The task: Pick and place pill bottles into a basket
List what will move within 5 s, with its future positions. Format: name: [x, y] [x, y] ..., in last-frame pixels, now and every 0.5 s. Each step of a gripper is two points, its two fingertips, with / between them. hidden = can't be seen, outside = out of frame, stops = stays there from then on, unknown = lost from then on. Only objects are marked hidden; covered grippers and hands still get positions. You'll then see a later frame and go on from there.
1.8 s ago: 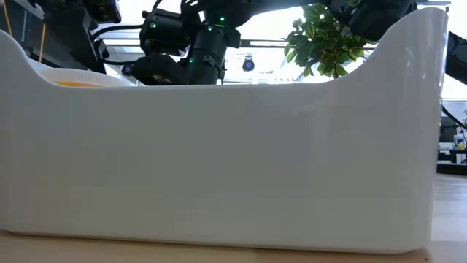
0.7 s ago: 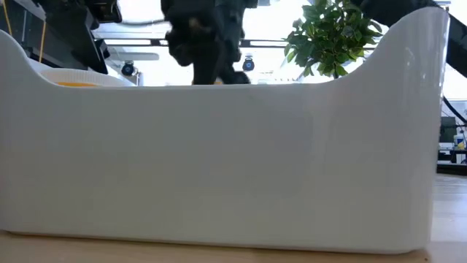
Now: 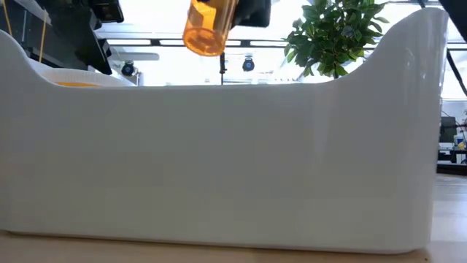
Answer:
orange pill bottle: [211, 15] [209, 35] [208, 98] [205, 133] hidden hidden hidden hidden hidden hidden hidden
robot's right gripper: [204, 5]/[217, 36] [194, 29]/[216, 61] [193, 85]/[219, 110] [189, 106]/[214, 129] [182, 90]/[210, 127] [182, 77]/[205, 119] [150, 14]/[169, 47] [173, 68]/[190, 83] [189, 87]/[204, 94] [191, 105]/[207, 112] [183, 114]/[202, 125]

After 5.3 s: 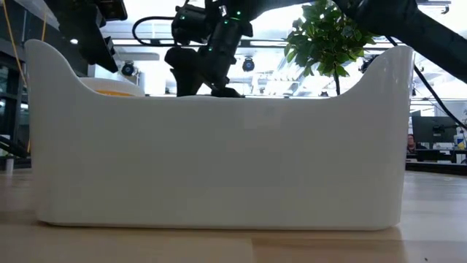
white pill bottle: hidden hidden hidden hidden hidden [210, 98] [215, 72] [224, 30] [219, 9] [215, 0] [202, 80]
robot's right gripper: [179, 115]/[204, 128] [175, 135]/[201, 145] [169, 149]/[192, 158] [175, 151]/[189, 157] [177, 151]/[186, 156] [195, 110]/[202, 117] [212, 60]/[217, 71] [222, 28]/[224, 45] outside/[222, 14] outside/[226, 1] [178, 50]/[214, 86]

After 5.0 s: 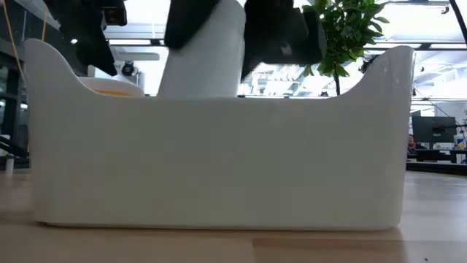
white pill bottle: [202, 80] [204, 107] [179, 132] [174, 137] stops
robot's right gripper: [178, 50]/[214, 86] [171, 57]/[219, 104] [159, 30]/[218, 98] outside/[216, 70] [200, 3]/[221, 34] [245, 55]/[255, 65] [257, 104]/[267, 109] [279, 131]/[288, 133] [275, 133]/[288, 137] [277, 132]/[292, 136] [276, 133]/[293, 137]

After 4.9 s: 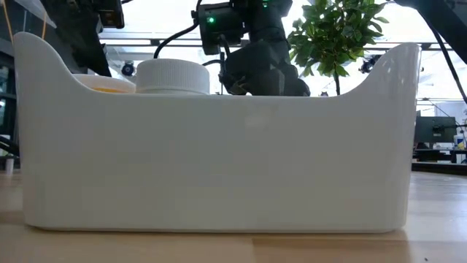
white pill bottle: hidden hidden hidden hidden hidden hidden [256, 47] [273, 20] [266, 70] [260, 121] [264, 135]
robot's right gripper: [276, 133]/[293, 136] [279, 143]/[295, 145] [279, 143]/[295, 145] [284, 143]/[294, 144] [292, 142]/[298, 143] [284, 113]/[290, 116] [259, 32]/[265, 48] outside/[283, 24] [279, 63]/[285, 80] [261, 101]/[270, 114] [265, 113]/[274, 125]

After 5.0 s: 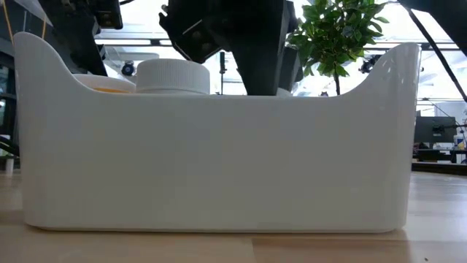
white pill bottle: [174, 137] [174, 137] [184, 138] stops
white pill bottle: [264, 135] [261, 145] [264, 148] stops
robot's right gripper: [265, 113]/[274, 125] [260, 119]/[275, 133] [270, 108]/[290, 133] [252, 63]/[271, 100] [197, 51]/[218, 68] [220, 89]/[241, 94] [226, 100]/[245, 105] [224, 113]/[243, 120] [223, 124]/[243, 130] [225, 133]/[246, 137] [226, 161]/[248, 163]

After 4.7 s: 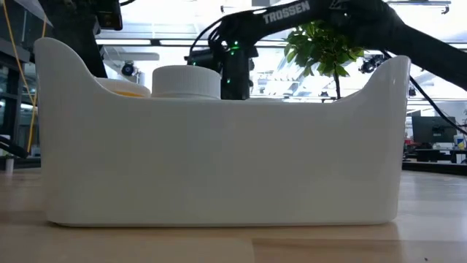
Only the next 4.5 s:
orange bottle with pills: hidden hidden hidden hidden hidden [247, 74] [256, 45] [261, 22] [264, 4] [282, 25]
robot's right gripper: [226, 148]/[248, 151] [219, 162]/[240, 164] [226, 162]/[239, 164] [228, 162]/[238, 163] [235, 142]/[244, 145] [243, 94]/[251, 101] [255, 55]/[261, 68] [270, 22]/[279, 42] outside/[276, 11] [269, 36]/[297, 67]

